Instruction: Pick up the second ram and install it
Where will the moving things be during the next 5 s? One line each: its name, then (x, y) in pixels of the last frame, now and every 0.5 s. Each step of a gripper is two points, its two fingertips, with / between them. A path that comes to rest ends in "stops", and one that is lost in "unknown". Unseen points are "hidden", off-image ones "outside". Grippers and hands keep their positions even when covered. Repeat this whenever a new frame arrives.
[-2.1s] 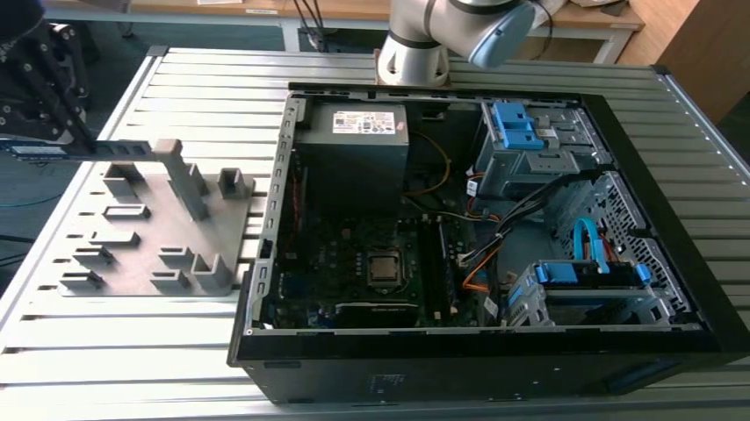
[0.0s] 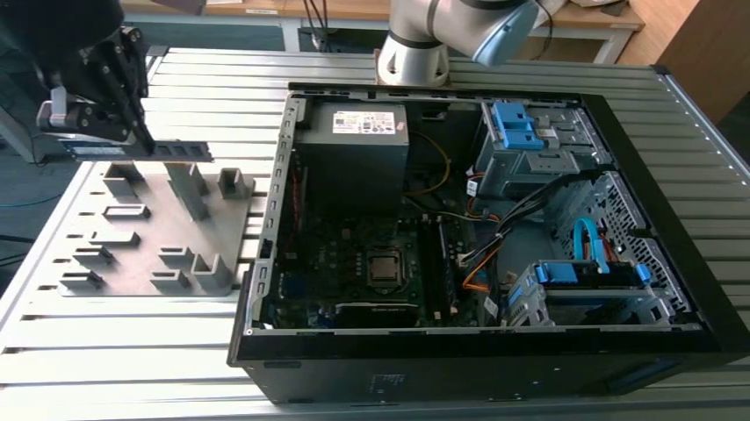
blue RAM stick: (137, 151) (149, 151) (161, 151) (173, 151) (185, 151) (198, 151) (210, 152) (223, 152) (237, 152) (251, 152) (266, 152)
gripper: (146, 148)/(145, 151) (159, 149)/(158, 151) (171, 149)/(170, 152) (183, 149)/(182, 152) (194, 149)/(193, 152) (205, 149)/(204, 152) (218, 149)/(217, 152) (233, 150)/(232, 152) (247, 150)/(246, 153) (260, 150)/(260, 153) (275, 150)/(274, 153)

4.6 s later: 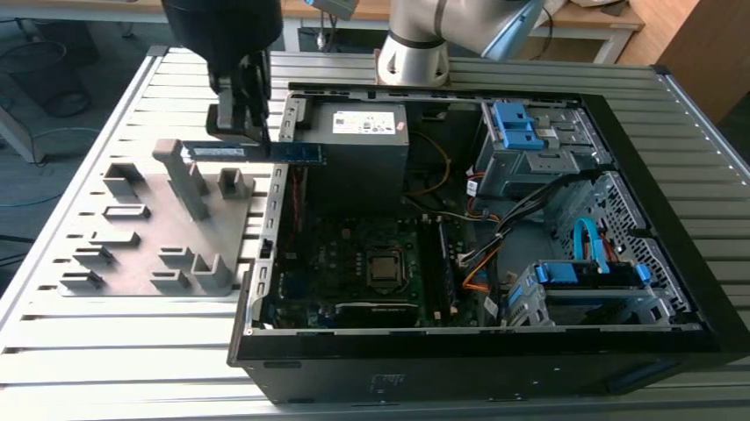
blue RAM stick: (254, 152) (269, 152) (283, 152) (296, 152) (314, 152) (331, 153) (348, 153) (366, 153) (385, 154) (396, 155) (404, 156)
gripper: (263, 150)/(263, 153) (277, 150)/(277, 153) (291, 150)/(291, 153) (305, 151)/(305, 153) (319, 151)/(319, 154) (335, 151)/(335, 154) (356, 151)/(356, 154) (376, 152)/(376, 155) (395, 153)/(395, 156) (397, 148)/(397, 151) (409, 154)/(409, 157)

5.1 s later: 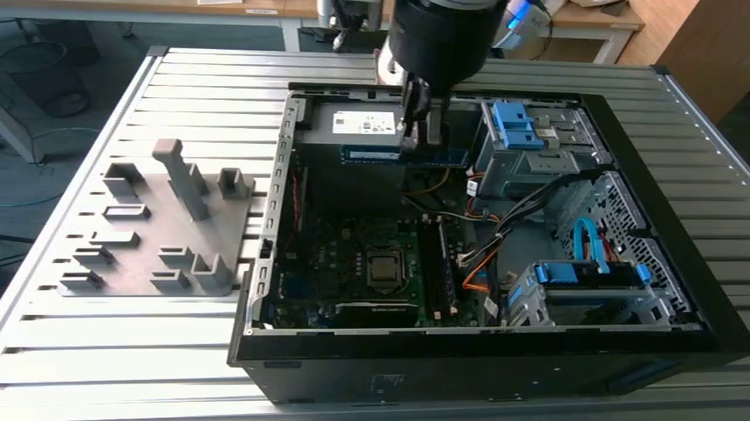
blue RAM stick: (405, 157) (413, 168) (414, 183) (419, 190) (423, 195) (423, 198) (423, 201) (423, 203) (424, 206) stops
gripper: (412, 156)/(412, 159) (416, 171)/(416, 174) (420, 183)/(421, 186) (427, 189)/(427, 192) (429, 192)/(429, 195) (429, 196)/(430, 198) (429, 198)/(430, 201) (430, 201)/(430, 204) (430, 203)/(431, 206) stops

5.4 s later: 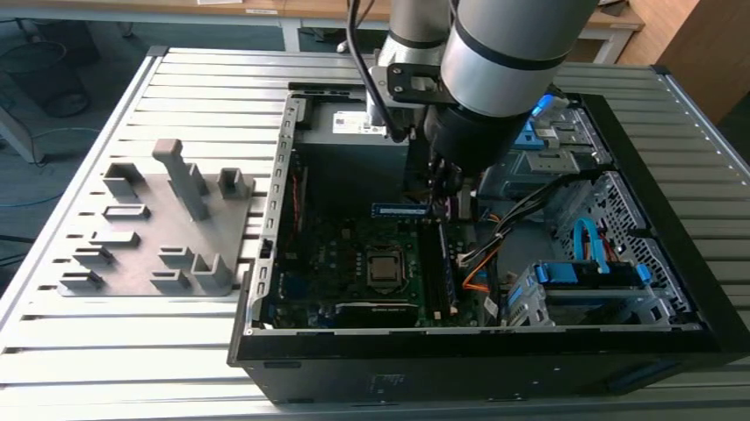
gripper: (434, 210)/(434, 213) (435, 212)/(435, 215) (436, 214)/(436, 217) (437, 216)/(437, 218) (438, 217)/(438, 220) (440, 218)/(440, 221) (440, 220)/(441, 223) stops

